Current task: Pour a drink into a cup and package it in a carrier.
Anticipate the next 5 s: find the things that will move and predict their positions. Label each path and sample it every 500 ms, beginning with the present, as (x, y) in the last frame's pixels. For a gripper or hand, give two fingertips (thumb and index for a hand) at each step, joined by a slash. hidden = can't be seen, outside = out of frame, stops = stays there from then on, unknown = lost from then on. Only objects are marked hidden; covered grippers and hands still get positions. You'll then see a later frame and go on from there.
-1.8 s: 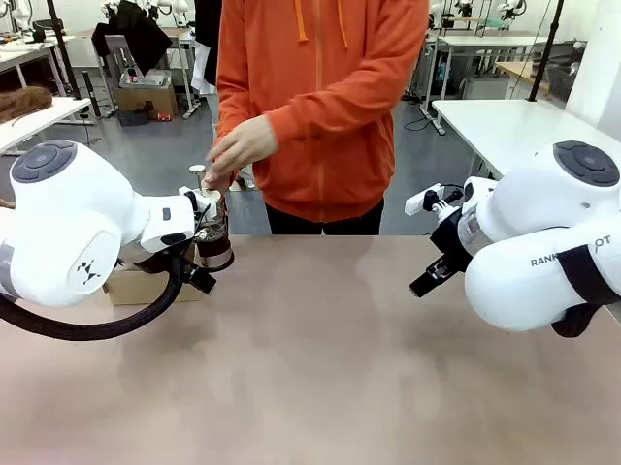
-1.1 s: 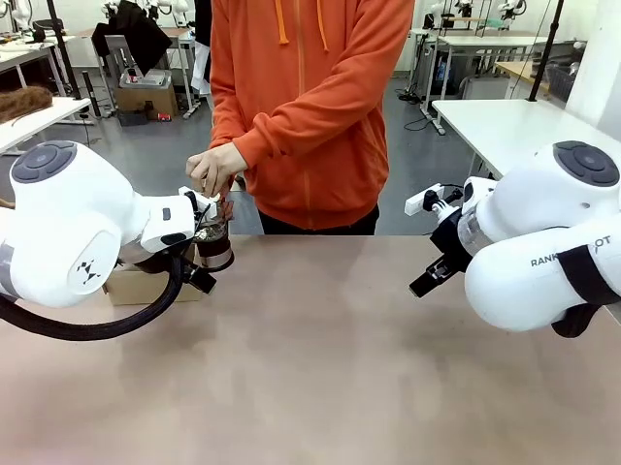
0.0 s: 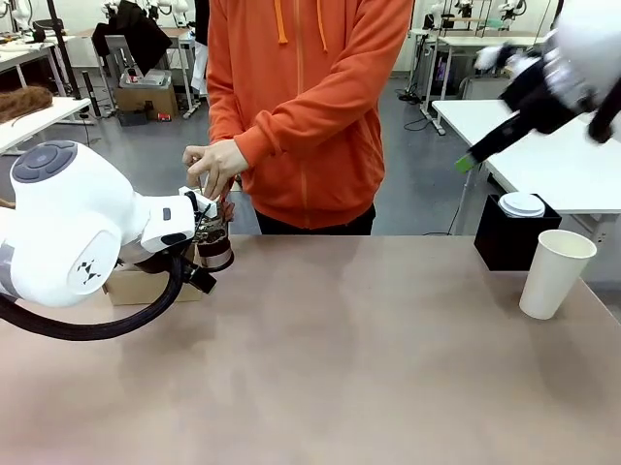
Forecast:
glass French press: (210, 231) (210, 231) (210, 231) (210, 231) (210, 231) (210, 231) (210, 231) (210, 231) (222, 205) (236, 173) (244, 147)
hand on the left: (226, 198)/(217, 204) (225, 196)/(217, 204) (225, 196)/(217, 204) (224, 195)/(217, 204) (224, 195)/(217, 204) (225, 198)/(217, 205) (226, 200)/(217, 206) (226, 200)/(217, 206) (238, 173)/(229, 180) (252, 139)/(243, 147) (256, 111)/(247, 120)
hand on the right: (186, 158)/(190, 181) (185, 159)/(177, 169) (184, 162)/(167, 167) (180, 168)/(153, 177) (180, 178)/(152, 189) (186, 191)/(163, 200) (192, 194)/(171, 201) (195, 191)/(174, 197) (212, 163)/(193, 168) (232, 129)/(217, 133) (244, 101)/(232, 105)
robot's right gripper: (492, 149)/(469, 161) (572, 160)/(575, 170) (573, 181)/(580, 191) (586, 190)/(597, 201) (608, 223)/outside (600, 241)/(614, 260) (591, 255)/(603, 277) (572, 260)/(579, 281) (557, 264)/(565, 286) (539, 265)/(545, 285) (531, 266)/(535, 282)

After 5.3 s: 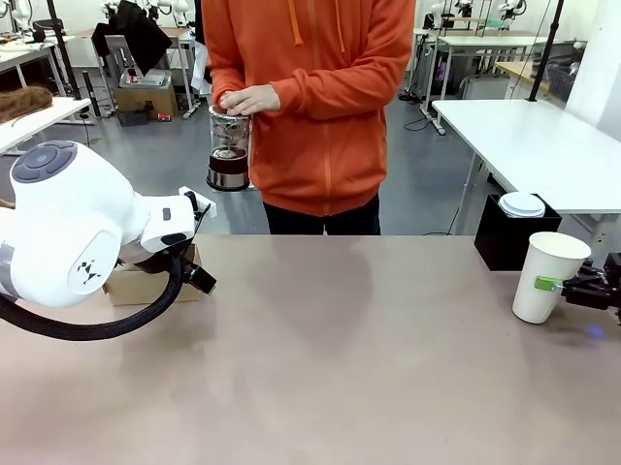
glass French press: (229, 148) (232, 162) (254, 156) (312, 156) (347, 161) (363, 167) (369, 169) (372, 169) stops
white paper cup: (549, 277) (541, 245) (437, 235) (405, 221) stops
hand on the left: (233, 107)/(225, 118) (231, 116)/(223, 129) (246, 114)/(240, 132) (302, 111)/(295, 132) (335, 119)/(331, 136) (363, 130)/(354, 142) (379, 134)/(369, 144) (386, 134)/(378, 144) (389, 134)/(382, 144) (391, 134)/(384, 142) (392, 130)/(387, 141)
hand on the right: (231, 99)/(220, 105) (234, 108)/(221, 115) (245, 96)/(247, 111) (303, 92)/(319, 107) (338, 99)/(364, 115) (362, 111)/(395, 133) (372, 117)/(409, 142) (379, 119)/(415, 146) (383, 121)/(417, 148) stops
robot's right gripper: (531, 265)/(536, 281) (522, 232)/(529, 243) (418, 226)/(415, 236) (397, 212)/(388, 221) stops

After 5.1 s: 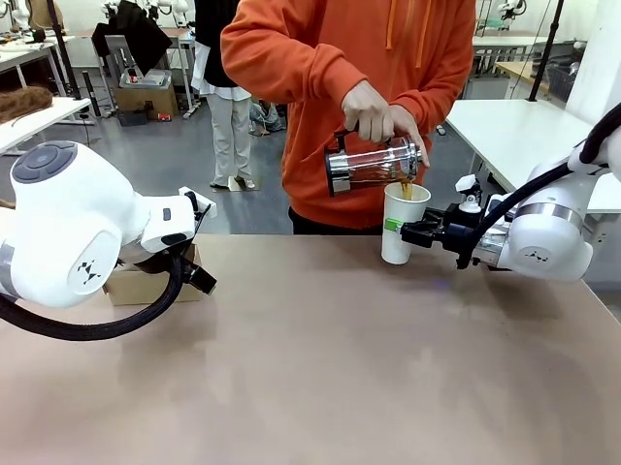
glass French press: (373, 166) (372, 167) (365, 177) (330, 187) (233, 206) (179, 225) stops
hand on the left: (392, 130)/(388, 140) (391, 132)/(387, 141) (372, 139)/(361, 152) (318, 146)/(311, 163) (239, 166)/(231, 177) (197, 188)/(192, 198) (213, 204)/(215, 217) (259, 233)/(251, 245) (273, 232)/(265, 244) (296, 231)/(289, 241) (322, 225)/(319, 233)
hand on the right: (388, 122)/(420, 150) (387, 122)/(419, 150) (369, 121)/(400, 144) (318, 121)/(331, 139) (232, 151)/(216, 168) (190, 172)/(175, 185) (287, 174)/(290, 187) (416, 187)/(425, 196) (487, 181)/(503, 187) (507, 189)/(529, 190) (506, 177)/(535, 179)

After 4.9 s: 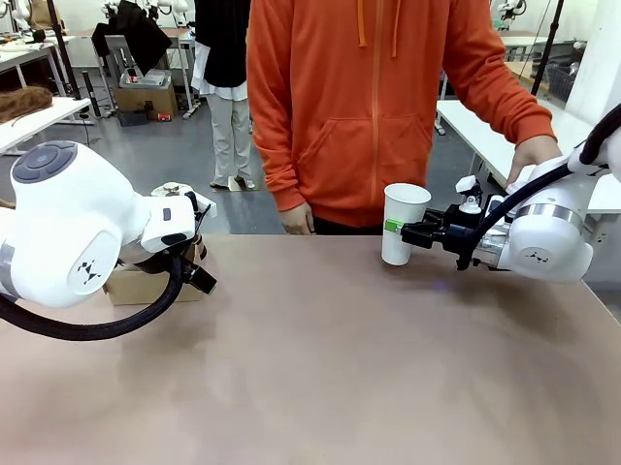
white plastic lid: (529, 182) (499, 157) (407, 191) stops
hand on the left: (312, 231)/(307, 237) (357, 211)/(359, 223) (384, 213)/(385, 243) (386, 210)/(386, 242) (386, 210)/(387, 243) (386, 210)/(387, 242) (387, 208)/(387, 240) (387, 209)/(387, 241) (356, 204)/(364, 230) (279, 205)/(283, 224) (200, 200)/(200, 214)
hand on the right: (509, 186)/(537, 185) (478, 156)/(510, 168) (395, 179)/(400, 199) (379, 190)/(395, 208) (380, 193)/(394, 211) (379, 194)/(393, 210) (376, 186)/(393, 203) (382, 188)/(404, 204) (390, 154)/(401, 166) (385, 177)/(393, 188) (377, 208)/(382, 220)

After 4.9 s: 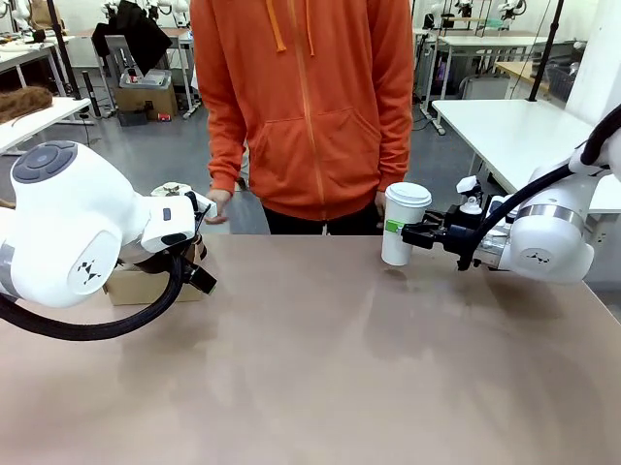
glass French press: (179, 225) (181, 224) (212, 216) (327, 185) (419, 160) hidden hidden hidden hidden hidden hidden
white paper cup: (403, 225) (404, 221) (412, 196) (434, 152) (452, 117) stops
white plastic lid: (408, 195) (409, 190) (418, 160) (442, 105) (461, 61) stops
hand on the left: (210, 206)/(207, 221) (175, 183)/(183, 195) (215, 179)/(222, 191) (317, 154)/(324, 168) (399, 135)/(405, 149) outside outside outside outside outside outside
robot's left gripper: (211, 290)/(179, 269) (211, 290)/(179, 269) (211, 290)/(179, 269) (212, 290)/(179, 268) (212, 290)/(179, 268) (212, 290)/(179, 268) (212, 290)/(179, 268) (206, 273)/(170, 257) (144, 212)/(99, 205) (149, 182)/(100, 180) (158, 192)/(109, 193)
robot's right gripper: (398, 214)/(386, 224) (398, 215)/(386, 224) (404, 180)/(393, 191) (433, 110)/(420, 119) (439, 108)/(426, 116) stops

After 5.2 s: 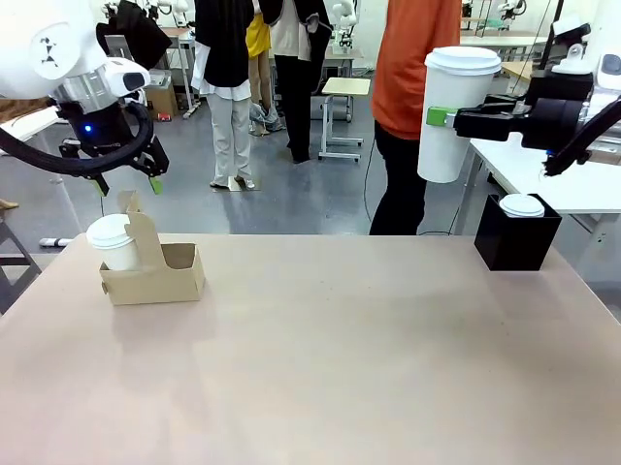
brown cardboard cup carrier: (151, 264) (151, 264) (151, 264) (152, 264) (153, 265) (163, 259) (203, 259) (266, 291) (307, 322) (318, 334) (319, 333)
white lidded paper cup: (118, 252) (118, 252) (118, 252) (119, 252) (120, 254) (129, 248) (167, 245) (232, 274) (275, 304) (289, 315) (290, 314)
hand on the left: outside (376, 143)/(370, 147) (328, 150)/(323, 154) (281, 155)/(278, 160) (284, 156)/(280, 160) (277, 162)/(273, 166) (263, 176)/(258, 181) (261, 182)/(255, 188) outside (261, 203)/(257, 208) (262, 212)/(259, 218)
hand on the right: outside outside outside (383, 147)/(386, 153) (374, 158)/(377, 163) (366, 164)/(369, 169) (363, 167)/(366, 171) (370, 178)/(373, 184) (376, 192)/(379, 198) (371, 194)/(373, 200) (372, 194)/(373, 200)
robot's left gripper: (158, 190)/(109, 190) (155, 203)/(119, 204) (153, 209)/(134, 210) (143, 210)/(139, 210) (142, 211)/(141, 211) (144, 204)/(143, 204) (193, 187)/(192, 187) (269, 225)/(268, 225) (315, 261)/(314, 261) (330, 271)/(329, 271) (331, 270)/(330, 270)

